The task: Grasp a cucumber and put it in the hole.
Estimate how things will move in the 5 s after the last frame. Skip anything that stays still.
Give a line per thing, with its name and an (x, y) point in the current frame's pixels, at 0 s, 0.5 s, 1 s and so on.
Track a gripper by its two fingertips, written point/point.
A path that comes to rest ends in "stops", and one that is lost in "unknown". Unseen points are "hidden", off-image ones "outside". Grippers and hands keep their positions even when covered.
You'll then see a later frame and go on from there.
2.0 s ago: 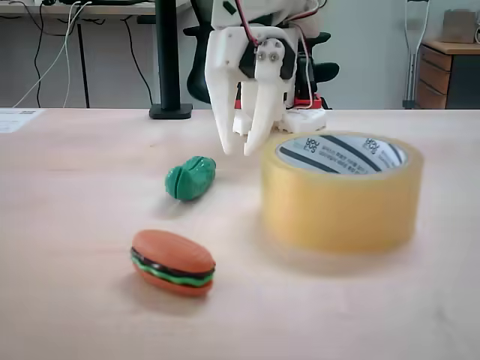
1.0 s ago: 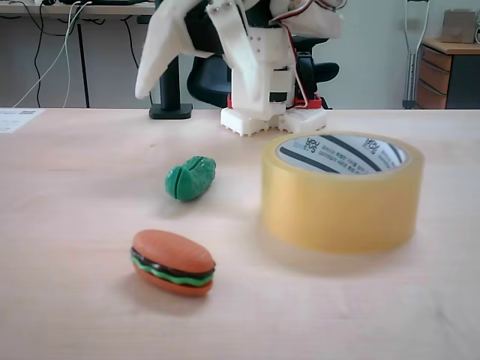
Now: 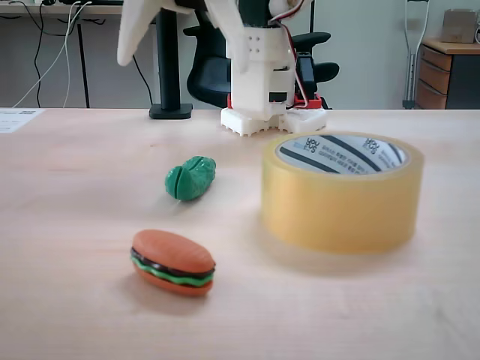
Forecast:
green toy cucumber: (191, 178) (191, 178) (191, 178) (191, 178) (191, 178) (189, 178) (187, 178) (189, 177) (191, 176) (189, 177) (191, 168)
gripper: (125, 65)/(192, 82) (131, 81)/(205, 103) (128, 115)/(217, 140) (124, 159)/(210, 180) (136, 181)/(212, 195) (142, 193)/(200, 203) (146, 188)/(180, 194) (151, 168)/(172, 171) (168, 171)/(196, 175) (176, 193)/(197, 195) (176, 191)/(192, 192)

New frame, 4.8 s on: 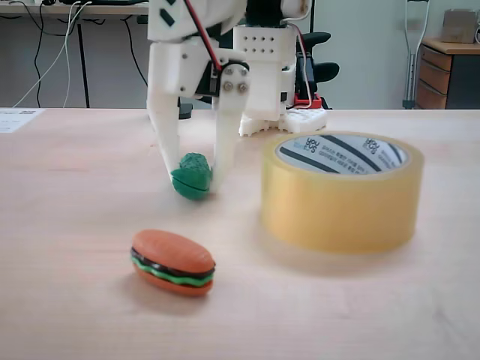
green toy cucumber: (192, 176) (190, 157) (183, 92) (284, 62) (366, 55) (357, 152) (353, 191) stops
gripper: (178, 194)/(194, 195) (178, 173)/(194, 175) (170, 105)/(188, 109) (251, 54)/(271, 56) (363, 53)/(383, 54) (339, 44)/(437, 45) (320, 23)/(421, 24) (208, 14)/(281, 19) (216, 80)/(250, 82) (228, 127)/(229, 127) (236, 149)/(236, 149)

